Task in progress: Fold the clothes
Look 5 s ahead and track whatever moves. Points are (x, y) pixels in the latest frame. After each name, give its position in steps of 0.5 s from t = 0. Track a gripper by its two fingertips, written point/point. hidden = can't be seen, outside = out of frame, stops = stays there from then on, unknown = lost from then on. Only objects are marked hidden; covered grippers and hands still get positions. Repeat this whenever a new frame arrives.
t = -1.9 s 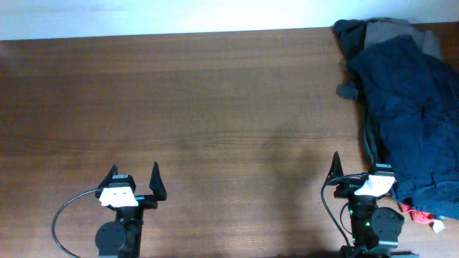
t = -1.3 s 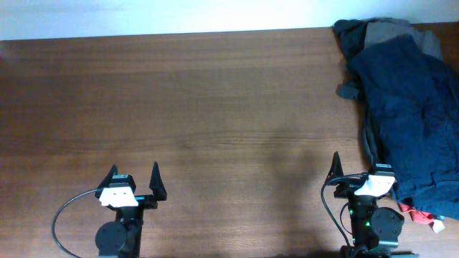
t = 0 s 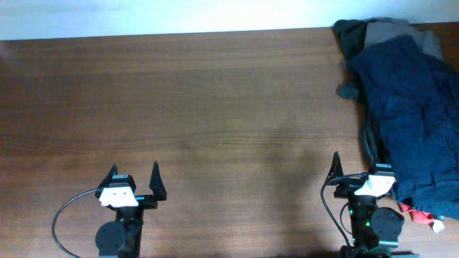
navy blue shorts: (413, 123) (413, 123) (413, 123) (413, 123) (413, 123) (413, 123) (413, 123) (411, 112) (408, 98) (377, 88) (260, 95)
robot's left gripper: (117, 166)/(155, 163) (116, 166)/(154, 163) (115, 160)/(155, 159) (113, 114)/(156, 119) (143, 88)/(176, 90) (156, 95)/(186, 96) (158, 90)/(187, 92) (158, 90)/(187, 93) (153, 82)/(179, 84) (117, 56)/(144, 55) (96, 60)/(124, 57)
robot's right gripper: (337, 153)/(374, 157) (337, 153)/(374, 157) (340, 146)/(380, 147) (356, 97)/(400, 100) (361, 69)/(398, 78) (455, 120)/outside outside outside (453, 149)/(453, 150) (282, 56)/(282, 56) (201, 90)/(202, 89)

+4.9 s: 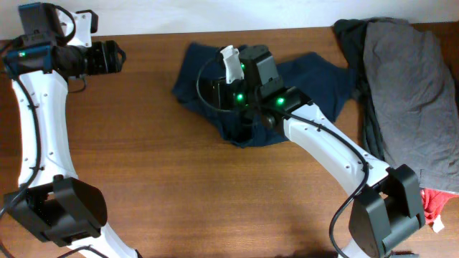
navy blue shorts: (264, 92) (245, 104) (238, 108) (238, 108) (238, 111) (240, 117) (242, 125) (245, 130) (245, 130) (245, 127) (233, 117)
robot's left gripper: (97, 60)/(125, 57) (99, 60)/(127, 57) (163, 96)/(181, 96) (147, 107)/(168, 104) (149, 122)/(170, 116) (157, 109)/(179, 106) (156, 92)/(178, 91) (163, 104)/(179, 102) (198, 136)/(198, 136) (196, 147)/(196, 147) (181, 116)/(182, 116)
robot's right gripper: (203, 88)/(203, 88) (211, 108)/(241, 102) (251, 88)/(279, 80) (250, 109)/(262, 104) (281, 127)/(282, 126) (300, 156)/(300, 156) (276, 172)/(288, 172) (276, 127)/(302, 126) (308, 105)/(314, 105) stops

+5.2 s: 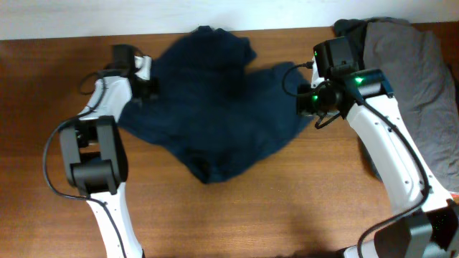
navy blue shorts: (212, 102) (199, 100) (199, 100) (212, 108) (225, 115) (235, 123) (234, 125) (235, 125) (235, 125) (236, 124) (258, 119)
robot's left gripper: (151, 91)/(155, 90) (138, 95)/(165, 87) (175, 151)/(200, 151) (195, 187)/(195, 187) (183, 175)/(198, 172) (160, 143)/(177, 138) (148, 140)/(165, 134) (147, 132)/(166, 126) (147, 130)/(166, 125) (147, 130)/(166, 125) (145, 127)/(168, 121)
robot's right gripper: (303, 104)/(309, 104) (283, 102)/(303, 104) (297, 100)/(316, 104) (299, 101)/(307, 103) (298, 114)/(298, 114) (328, 172)/(328, 172) (323, 163)/(328, 164) (284, 63)/(307, 61) (273, 76)/(273, 76) (277, 82)/(277, 82) (322, 83)/(322, 83)

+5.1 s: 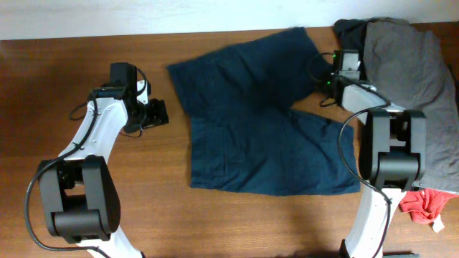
navy blue shorts: (263, 118) (265, 118) (265, 118) (263, 118) (255, 119) (247, 119) (235, 121) (229, 121) stops
robot's left gripper: (144, 124)/(167, 118) (144, 112)/(167, 107) (149, 105)/(174, 99) (198, 101)/(217, 100) (203, 116)/(213, 116) (186, 118)/(190, 119) (153, 108)/(165, 110) (156, 102)/(178, 104) (146, 124)/(172, 120) (153, 176)/(176, 168) (152, 181)/(165, 166)
robot's right gripper: (327, 85)/(328, 85) (316, 89)/(336, 96) (334, 88)/(361, 95) (332, 86)/(358, 93) (331, 86)/(358, 93) (331, 86)/(358, 93) (331, 80)/(359, 87) (337, 86)/(368, 94) (306, 135)/(336, 139) (292, 174)/(319, 180) (292, 175)/(309, 187)

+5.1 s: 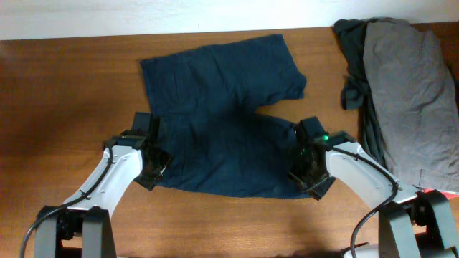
navy blue shorts: (229, 121) (229, 121) (229, 121) (229, 121) (228, 122) (229, 122) (228, 125) (226, 128) (225, 125) (221, 120) (218, 117)
robot's left gripper: (152, 182)/(165, 166) (153, 195)/(164, 177) (156, 184)/(160, 177) (159, 180)/(159, 179) (159, 180)/(159, 179) (152, 177)/(152, 177) (147, 191)/(147, 191) (135, 172)/(136, 171) (130, 123)/(130, 122) (131, 96)/(132, 95) (135, 97)/(140, 89)
robot's right gripper: (294, 181)/(310, 193) (296, 189)/(312, 202) (296, 188)/(312, 201) (296, 189)/(312, 201) (303, 191)/(304, 191) (319, 183)/(319, 183) (336, 203)/(336, 203) (325, 147)/(326, 147) (300, 111)/(300, 111) (296, 85)/(296, 85) (290, 89)/(293, 90)

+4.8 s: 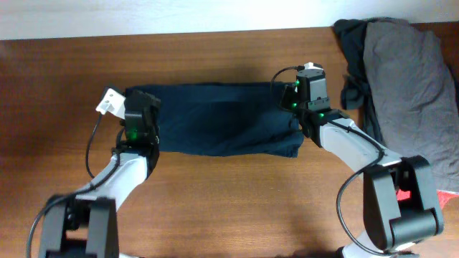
navy blue shorts: (217, 118) (220, 115) (220, 115) (220, 115) (220, 115) (220, 115) (220, 115) (220, 115) (221, 115) (216, 116) (205, 115)
robot's left gripper: (136, 92)/(136, 92) (124, 100)/(143, 76) (136, 107)/(167, 96) (128, 96)/(161, 90) (137, 107)/(167, 101) (122, 103)/(153, 94) (128, 113)/(156, 105) (130, 119)/(151, 113) (145, 117)/(158, 114) (153, 118)/(154, 118) (133, 107)/(134, 107)
robot's right gripper: (291, 90)/(291, 90) (281, 84)/(311, 92) (282, 104)/(313, 106) (285, 115)/(313, 112) (291, 100)/(301, 98) (282, 108)/(282, 108) (280, 115)/(280, 115) (280, 115)/(280, 115) (280, 115)/(280, 115) (279, 119)/(279, 119) (271, 124)/(271, 124)

